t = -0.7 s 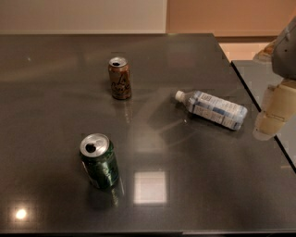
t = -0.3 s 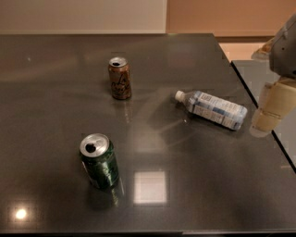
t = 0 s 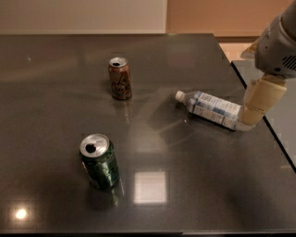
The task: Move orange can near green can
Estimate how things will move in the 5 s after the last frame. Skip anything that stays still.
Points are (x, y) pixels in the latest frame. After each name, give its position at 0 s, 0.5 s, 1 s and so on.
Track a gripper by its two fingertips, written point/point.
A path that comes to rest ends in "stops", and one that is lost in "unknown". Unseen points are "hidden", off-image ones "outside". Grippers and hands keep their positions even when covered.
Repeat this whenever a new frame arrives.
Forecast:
orange LaCroix can: (120, 79) (120, 79) (120, 79) (120, 79) (120, 79) (120, 79) (120, 79) (120, 79) (119, 79) (120, 79) (127, 82)
robot gripper with beige fingers: (242, 127)/(242, 56) (223, 119)/(228, 56) (193, 108)/(203, 54) (157, 96)/(174, 52) (136, 91)/(155, 51) (123, 90)/(143, 52) (116, 90)/(136, 53) (110, 89)/(127, 56) (109, 83)/(120, 62) (111, 78)/(119, 65) (118, 82)/(125, 67)

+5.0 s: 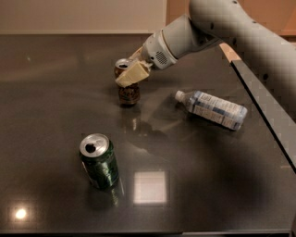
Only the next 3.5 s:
orange LaCroix can: (127, 82) (134, 91) (135, 102) (134, 114) (131, 128) (128, 139) (128, 144) (128, 146)
robot gripper with beige fingers: (118, 82)/(125, 67) (126, 93)/(132, 74) (128, 106)/(132, 83) (127, 120)/(129, 93) (125, 134)/(125, 105) (123, 146)/(120, 115) (123, 153)/(118, 121) (124, 156)/(119, 122)

